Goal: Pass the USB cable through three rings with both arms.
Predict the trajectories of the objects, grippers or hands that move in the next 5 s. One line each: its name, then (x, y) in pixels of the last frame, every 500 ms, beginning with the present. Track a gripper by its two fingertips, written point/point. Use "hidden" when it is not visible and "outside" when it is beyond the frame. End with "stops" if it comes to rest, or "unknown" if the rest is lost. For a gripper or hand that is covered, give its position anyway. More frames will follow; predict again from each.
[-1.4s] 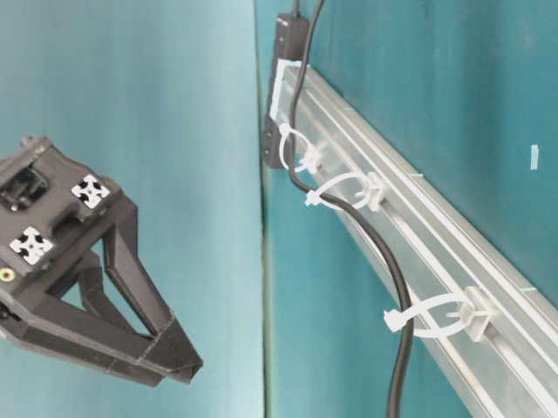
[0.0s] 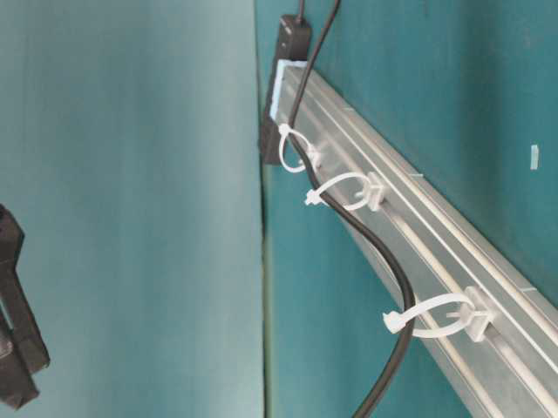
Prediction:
black USB cable: (339, 209) (339, 209) (342, 210) (354, 215) stops
black gripper: (43, 367)/(27, 402) (36, 367)/(10, 406) (35, 367)/(9, 406) (34, 368)/(8, 407) (25, 372)/(4, 411) (10, 374)/(0, 413) outside outside outside outside outside

